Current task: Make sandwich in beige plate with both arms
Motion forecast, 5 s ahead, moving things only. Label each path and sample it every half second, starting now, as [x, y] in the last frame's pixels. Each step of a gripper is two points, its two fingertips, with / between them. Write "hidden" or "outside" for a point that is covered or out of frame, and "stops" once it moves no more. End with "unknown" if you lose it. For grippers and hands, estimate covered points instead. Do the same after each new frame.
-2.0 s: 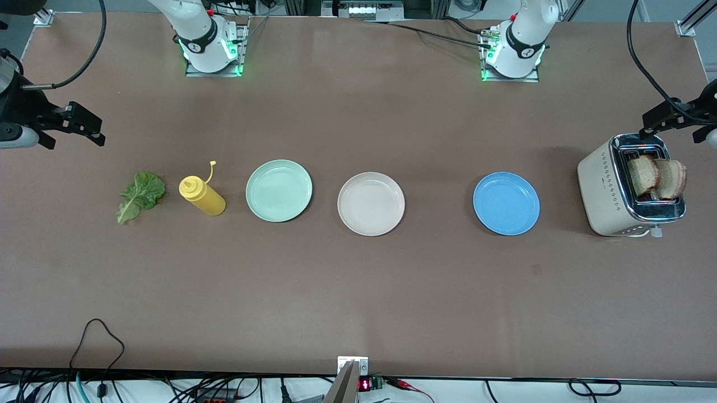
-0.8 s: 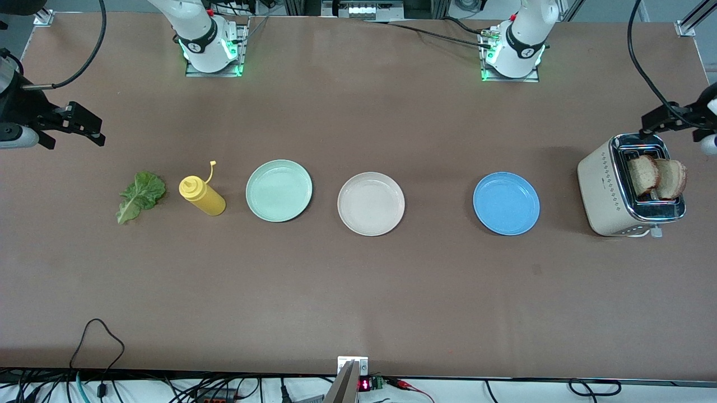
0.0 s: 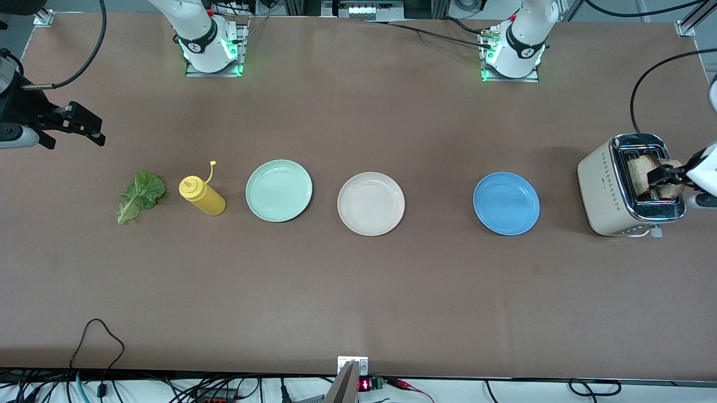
slice of bread: [643, 176] [643, 176] [645, 173] [639, 163] [559, 155] [430, 166] [383, 184] [377, 193] [373, 199] [374, 202] [375, 205]
robot's left gripper: [655, 184]/[698, 185] [633, 187]/[663, 188] [649, 180]/[653, 181] [667, 160]/[672, 160] [572, 152]/[576, 153] [430, 175]/[433, 176] [388, 195]/[390, 196] [383, 204]/[384, 205] [383, 205]/[384, 205] [391, 208]/[402, 215] [428, 209]/[450, 222]
robot's right gripper: [55, 145]/[101, 143] [59, 146]/[105, 142] [59, 146]/[105, 142] [59, 146]/[105, 142] [58, 145]/[104, 142] [58, 145]/[104, 142] [58, 145]/[104, 142] [58, 145]/[104, 142] [60, 147]/[106, 142] [78, 157]/[109, 133] [108, 170]/[126, 137]

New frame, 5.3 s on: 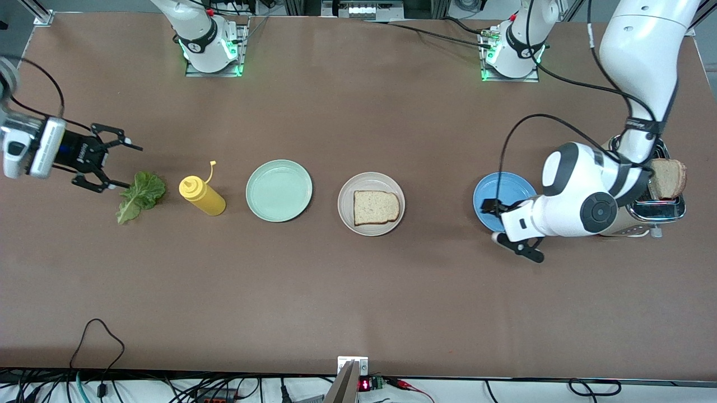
yellow mustard bottle: [203, 196] [203, 196] [203, 196] [204, 196] [205, 198] [204, 202] [205, 216] [234, 217] [259, 211] [285, 197] [307, 187]
robot's left gripper: [476, 211]/[503, 225] [559, 186]/[595, 199] [610, 192]/[658, 203] [626, 162]/[676, 169] [600, 145]/[647, 151] [598, 141]/[645, 147] [590, 137]/[637, 144] stops
robot's right gripper: [127, 183]/[140, 149] [163, 201]/[171, 169] [177, 211]/[185, 182] [193, 213]/[200, 185] [209, 214]/[215, 185] [214, 210]/[218, 192] [218, 226]/[222, 212] [239, 232]/[243, 218] [260, 230]/[264, 216] [292, 211]/[296, 198] [309, 201]/[310, 190]

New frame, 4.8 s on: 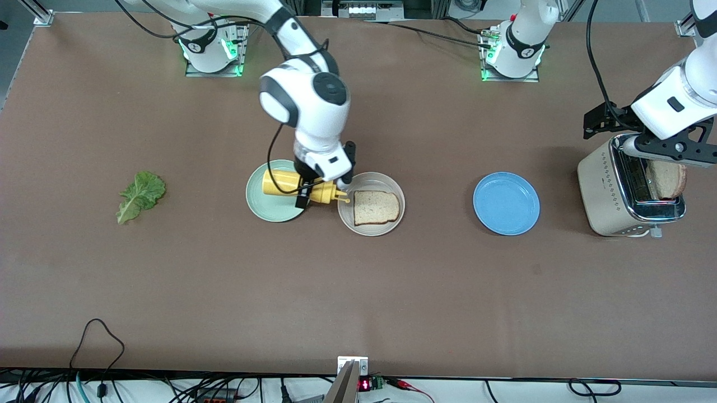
yellow mustard bottle: [300, 187] [314, 187] [313, 188] [292, 191] [244, 190] [196, 189] [188, 191] [199, 195] stops
robot's left gripper: [587, 135]/[633, 142] [590, 135]/[636, 142] [597, 133]/[645, 140] [598, 134]/[646, 141] [600, 134]/[648, 141] [600, 132]/[648, 138] [596, 126]/[643, 132] [594, 124]/[642, 131] [592, 124]/[639, 130] [588, 125]/[634, 132] [587, 124]/[633, 131]
robot's right gripper: [300, 203]/[302, 192] [313, 202]/[313, 191] [310, 204]/[310, 193] [290, 209]/[292, 196] [235, 205]/[237, 190] [203, 203]/[205, 187] [204, 202]/[205, 187] [213, 204]/[215, 190] [215, 203]/[217, 189] [200, 210]/[205, 181] [175, 203]/[179, 174]

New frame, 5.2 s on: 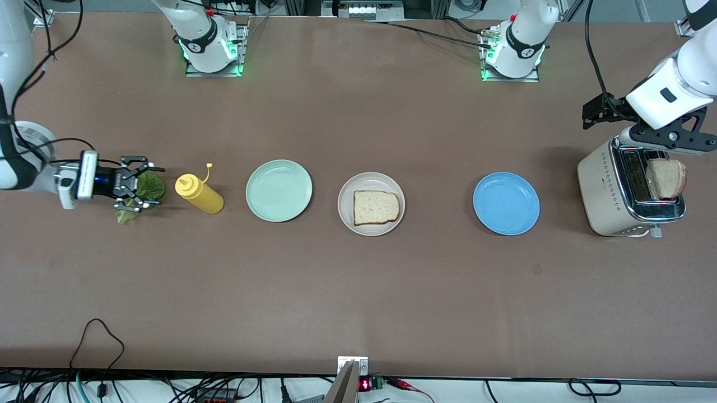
green lettuce leaf: [140, 196] [140, 196] [140, 196] [140, 196] [140, 196] [140, 195] [139, 195] [146, 190] [160, 182] [173, 173] hidden
robot's left gripper: [586, 125]/[632, 132] [583, 123]/[628, 129] [582, 123]/[627, 130] [582, 123]/[627, 130] [583, 124]/[628, 131] [587, 126]/[632, 132] [584, 131]/[628, 137] [581, 143]/[624, 149] [588, 146]/[632, 152] [602, 147]/[646, 150] [617, 140]/[662, 142]
robot's right gripper: [161, 202]/[165, 171] [118, 199]/[127, 167] [80, 200]/[103, 175] [77, 191]/[111, 184] [92, 201]/[123, 202] [107, 209]/[136, 210] [119, 212]/[127, 212] [104, 210]/[105, 210] [102, 200]/[103, 199] [157, 194]/[158, 192] [254, 172]/[255, 171]

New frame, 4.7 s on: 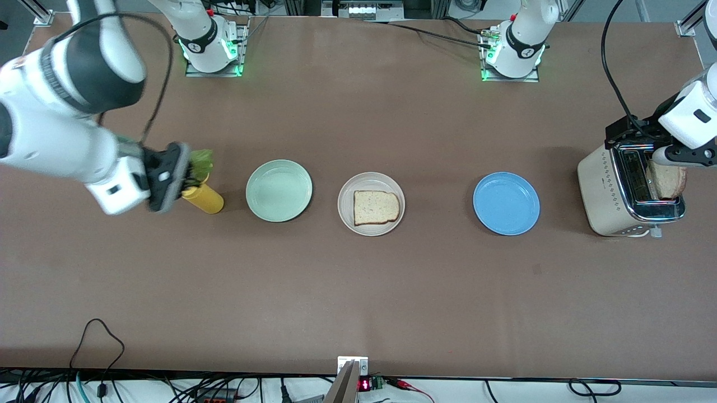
green lettuce leaf: [195, 168] hidden [330, 197] [346, 204] [361, 212] [370, 216] stops
robot's left gripper: [608, 146]/[652, 148] [624, 139]/[669, 139] [627, 140]/[672, 140] [632, 132]/[677, 131] [647, 128]/[691, 125] [656, 128]/[700, 123] [678, 135]/outside [681, 155]/outside [661, 178]/[686, 177] [670, 179]/[696, 179] [669, 173]/[674, 174]
robot's right gripper: [193, 186]/[193, 185] [290, 174]/[291, 172] [350, 199]/[350, 198] [369, 210]/[369, 209] [376, 213]/[376, 206] [369, 217]/[375, 188] [319, 208]/[344, 180] [230, 222]/[265, 202] [138, 226]/[178, 216] [79, 207]/[123, 199] [67, 185]/[112, 180]

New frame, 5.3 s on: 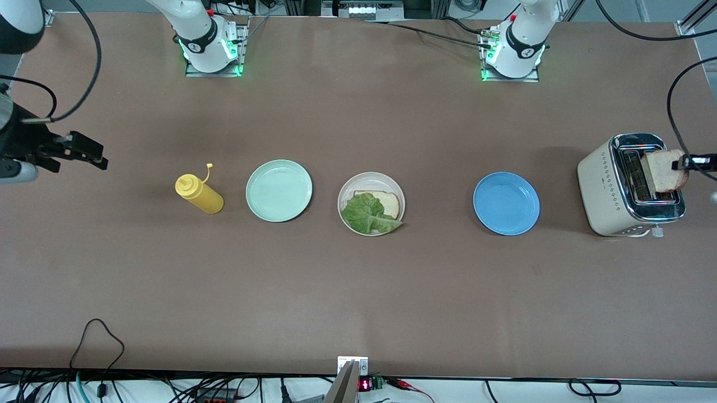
slice of bread: [665, 171] [636, 162] [574, 179] [486, 217] [444, 212] [402, 207] [367, 203] [369, 202] stops
robot's left gripper: [675, 166]/[679, 166] [677, 144]/[681, 145] [589, 176]/[592, 178] [500, 211]/[503, 212] [415, 230]/[416, 230] [386, 205]/[388, 204] [377, 195]/[379, 195] [376, 195]/[384, 196] [385, 198]/[402, 200] [412, 194]/[433, 201] [469, 185]/[493, 202]
robot's right gripper: [60, 168]/[104, 166] [58, 151]/[103, 149] [59, 147]/[104, 145] [58, 148]/[104, 145] [57, 147]/[103, 145] [58, 147]/[104, 145] [57, 147]/[103, 145] [59, 146]/[105, 145] [58, 146]/[104, 145] stops

